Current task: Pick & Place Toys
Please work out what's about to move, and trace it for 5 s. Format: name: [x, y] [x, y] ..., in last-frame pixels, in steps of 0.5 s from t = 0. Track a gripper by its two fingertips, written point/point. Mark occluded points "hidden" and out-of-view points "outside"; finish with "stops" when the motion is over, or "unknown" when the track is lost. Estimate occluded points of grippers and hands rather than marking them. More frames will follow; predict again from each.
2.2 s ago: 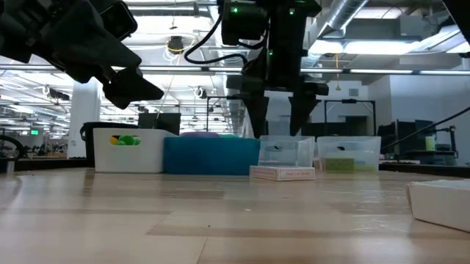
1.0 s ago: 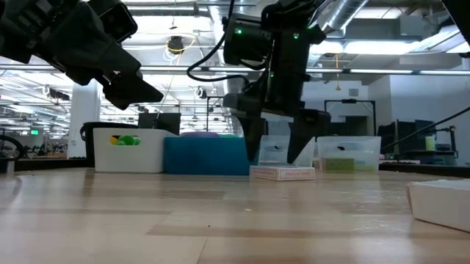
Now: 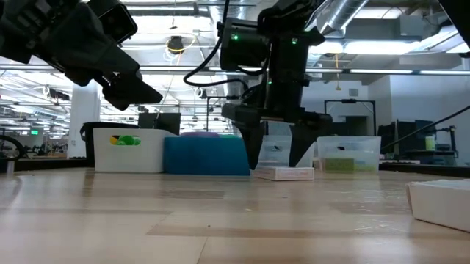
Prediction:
small pink and white box: [282, 173] [282, 173] [282, 173] [282, 173] [282, 173] [282, 173] [282, 173] [276, 159] [270, 145] [270, 114] [273, 72]
robot's left gripper: [161, 98]/[139, 71] [160, 99]/[138, 71] [159, 98]/[136, 70] [159, 98]/[135, 69] [157, 98]/[132, 68] [157, 98]/[131, 67] [157, 98]/[131, 67] [156, 98]/[130, 66] [153, 80]/[124, 42] [152, 71]/[123, 30] [151, 73]/[122, 32]
robot's right gripper: [258, 181]/[296, 178] [251, 160]/[284, 158] [256, 161]/[288, 157] [257, 164]/[289, 160] [246, 163]/[285, 161] [249, 164]/[288, 160] [248, 164]/[287, 162] [251, 180]/[291, 174] [257, 182]/[278, 180] [270, 96]/[275, 95] [271, 84]/[276, 82]

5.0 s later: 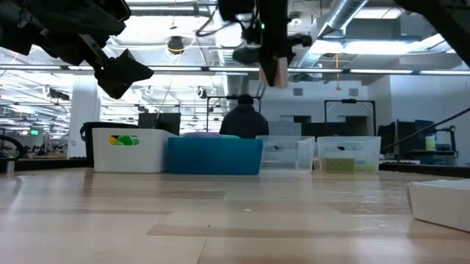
small pink and white box: [273, 72] [279, 148] [286, 165] stops
robot's left gripper: [151, 73]/[122, 32] [143, 72]/[113, 25] [132, 66]/[94, 15] [133, 66]/[94, 16] [129, 75]/[90, 28] [94, 123]/[50, 84] [97, 106]/[51, 59] [81, 80]/[18, 19] [80, 72]/[15, 7] [77, 66]/outside [77, 66]/outside
robot's right gripper: [271, 84]/[276, 82] [265, 102]/[282, 98] [259, 88]/[283, 82] [295, 14]/[343, 33] [385, 22]/outside outside/[389, 63] outside/[412, 81] outside outside outside outside

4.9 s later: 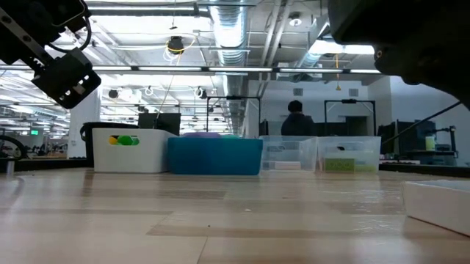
white cardboard box: [449, 207] [449, 207] [446, 207] [432, 188] [387, 143] [283, 121] [256, 95] [270, 117] [286, 161] stops
robot's left gripper: [77, 66]/outside [77, 66]/outside [77, 67]/outside [76, 68]/outside [76, 68]/outside [77, 67]/outside [30, 56]/outside outside outside [56, 5]/outside outside
robot's right gripper: outside outside outside outside [357, 152]/[425, 144] [265, 140]/[297, 132] [245, 105]/[268, 101] [254, 116]/[279, 109] [243, 111]/[274, 108] [240, 46]/[279, 54] outside

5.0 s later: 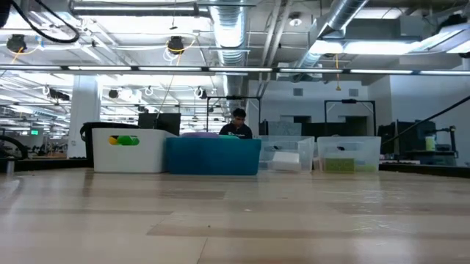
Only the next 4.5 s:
robot's left gripper: outside outside outside [142, 48]/[134, 26] [128, 82]/[118, 60] stops
robot's right gripper: outside [320, 23]/[344, 21] [355, 51]/[351, 88] [344, 39]/[329, 75] [331, 48]/[323, 80] stops

